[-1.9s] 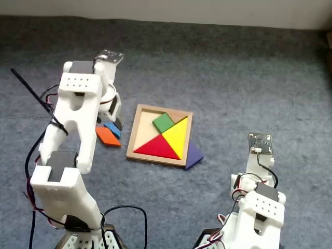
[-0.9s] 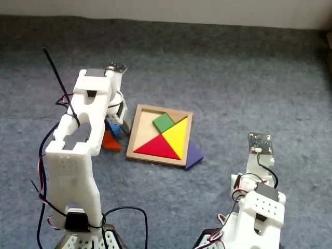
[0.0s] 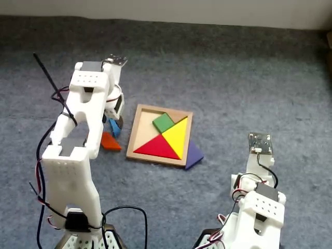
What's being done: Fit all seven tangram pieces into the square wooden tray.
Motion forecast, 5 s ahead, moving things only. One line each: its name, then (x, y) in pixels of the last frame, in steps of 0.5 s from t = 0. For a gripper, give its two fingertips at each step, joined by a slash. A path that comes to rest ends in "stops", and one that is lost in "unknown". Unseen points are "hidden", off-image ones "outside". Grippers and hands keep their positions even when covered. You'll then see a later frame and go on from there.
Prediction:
blue triangle piece: (115, 128) (115, 127) (116, 127) (116, 127) (117, 126) (117, 126) (107, 138) (104, 142) (103, 141) (100, 136) (99, 132)
orange parallelogram piece: (107, 141) (107, 141) (107, 141) (107, 141) (107, 141) (107, 141) (95, 147) (91, 149) (90, 151) stops
left gripper: (105, 123)/(120, 128) (106, 127)/(125, 130) (106, 130)/(129, 131) (106, 129)/(130, 129) (111, 129)/(130, 128) (112, 129)/(130, 128) (110, 127)/(119, 126) (102, 119)/(118, 124) (93, 129)/(110, 140) (92, 130)/(108, 139) (93, 128)/(108, 136)

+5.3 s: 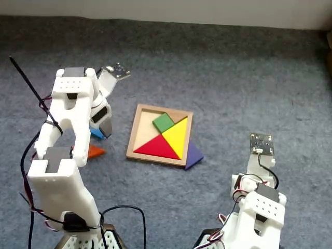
blue triangle piece: (99, 131) (101, 130) (101, 130) (101, 130) (121, 126) (137, 123) (140, 125) (143, 127) (145, 129) stops
left gripper: (91, 126)/(107, 138) (92, 126)/(104, 141) (93, 129)/(103, 147) (95, 128)/(103, 143) (117, 126)/(128, 136) (135, 124)/(149, 130) (136, 124)/(150, 130) (137, 125)/(151, 131) (139, 125)/(154, 131) (145, 127)/(161, 132) (142, 123)/(156, 129)

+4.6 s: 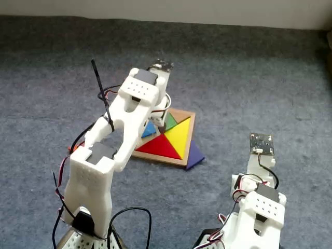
blue triangle piece: (147, 129) (147, 130) (151, 130) (154, 131) stops
orange parallelogram piece: (89, 151) (89, 151) (89, 151) (89, 151) (89, 151) (89, 151) (89, 151) (88, 149) (87, 147) (86, 145) (86, 145)
left gripper: (146, 127)/(162, 133) (141, 121)/(155, 128) (145, 124)/(160, 130) (149, 127)/(165, 132) (149, 123)/(163, 128) (105, 126)/(121, 136) (76, 142)/(92, 156) (73, 143)/(87, 156) (73, 140)/(86, 151) (74, 136)/(85, 145) (75, 137)/(91, 150)

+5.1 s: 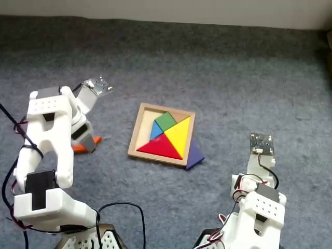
orange parallelogram piece: (86, 145) (85, 142) hidden (110, 119) (117, 122) (130, 127) (142, 133) (143, 134) stops
left gripper: (75, 137)/(92, 152) (79, 137)/(91, 149) (75, 131)/(84, 141) (92, 120)/(102, 128) (114, 119)/(125, 125) (127, 124)/(140, 130) (139, 129)/(154, 134) (138, 128)/(151, 132) (133, 126)/(145, 129) (131, 125)/(143, 128) (137, 125)/(149, 129)

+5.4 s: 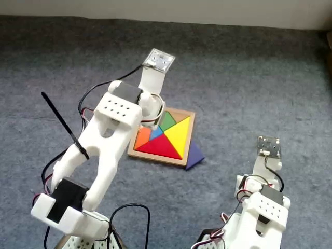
purple triangle piece: (195, 156) (195, 156) (195, 156) (195, 156) (195, 156) (196, 156) (203, 155) (201, 155) (201, 152) (201, 137) (176, 119)
left gripper: (144, 126)/(155, 130) (132, 134)/(144, 137) (101, 142)/(113, 144) (76, 163)/(88, 163) (75, 170)/(87, 169) stops
right gripper: (247, 198)/(238, 196) (244, 190)/(235, 189) (225, 177)/(215, 177) (202, 168)/(190, 170) (199, 156)/(183, 158) (202, 156)/(184, 158) (209, 155)/(191, 156) (207, 154)/(189, 157) (207, 152)/(191, 157) (206, 141)/(194, 147) (183, 125)/(173, 135)

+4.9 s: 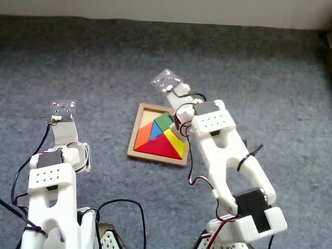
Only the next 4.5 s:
purple triangle piece: (181, 120) (157, 116) (153, 116) (152, 116) (152, 116) (151, 116) (150, 115) stops
right gripper: (188, 127)/(177, 136) (162, 118)/(155, 129) (156, 117)/(151, 130) (158, 122)/(150, 130) (162, 128)/(151, 133) (166, 128)/(156, 133) (167, 124)/(157, 128) (167, 121)/(157, 124) (168, 122)/(158, 125) (170, 125)/(160, 128)

